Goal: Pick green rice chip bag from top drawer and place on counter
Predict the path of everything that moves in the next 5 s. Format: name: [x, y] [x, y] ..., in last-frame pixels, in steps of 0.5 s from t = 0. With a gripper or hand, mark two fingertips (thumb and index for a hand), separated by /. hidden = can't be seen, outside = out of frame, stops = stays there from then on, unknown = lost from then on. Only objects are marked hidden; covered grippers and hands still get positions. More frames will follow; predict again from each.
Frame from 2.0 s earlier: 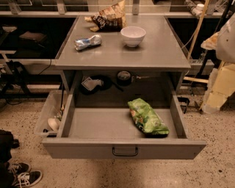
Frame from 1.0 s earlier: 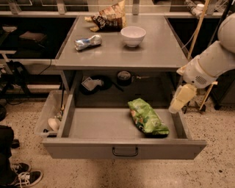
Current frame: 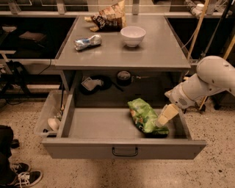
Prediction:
green rice chip bag: [148, 118] [148, 118] [148, 119] [148, 120] [148, 121] [148, 121] [148, 120] [157, 118] [157, 119] [160, 119] [157, 116]
robot gripper: [158, 124]/[165, 94] [142, 128]/[149, 97] [135, 127]/[142, 99] [133, 123]/[138, 101] [130, 120]/[135, 103] [131, 117]/[135, 105] [133, 113]/[135, 105] [146, 107]/[147, 104] [146, 108]/[147, 105] [151, 107]/[152, 104] [149, 104]/[151, 100]

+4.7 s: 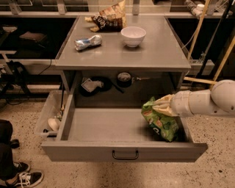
green rice chip bag: [160, 120] [156, 115] [146, 103] [136, 91] [136, 77] [142, 61] [148, 46] [148, 36] [147, 26] [157, 16] [162, 20]
robot gripper: [153, 107]/[154, 103] [148, 103]/[149, 98] [136, 94]/[136, 89] [123, 82]/[124, 77] [124, 67]/[124, 62] [131, 51]/[132, 46] [138, 35]/[139, 30] [137, 26]/[138, 20] [136, 16]/[137, 10] [147, 6]/[148, 2] [155, 11]/[156, 7]
human hand: outside outside outside outside outside outside outside outside [3, 106]/[17, 108] [6, 129]/[16, 134] [3, 147]/[11, 154]

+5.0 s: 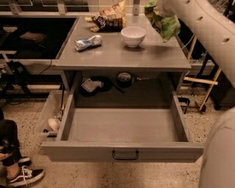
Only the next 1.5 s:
green rice chip bag: [162, 20] [162, 25] [161, 30] [161, 33]
robot gripper: [155, 11]/[156, 7] [154, 16]/[155, 12] [153, 22]/[154, 18] [152, 26]/[154, 21]
human hand: [3, 147]/[11, 154] [4, 105]/[10, 112] [6, 63]/[9, 69] [7, 35]/[8, 41]

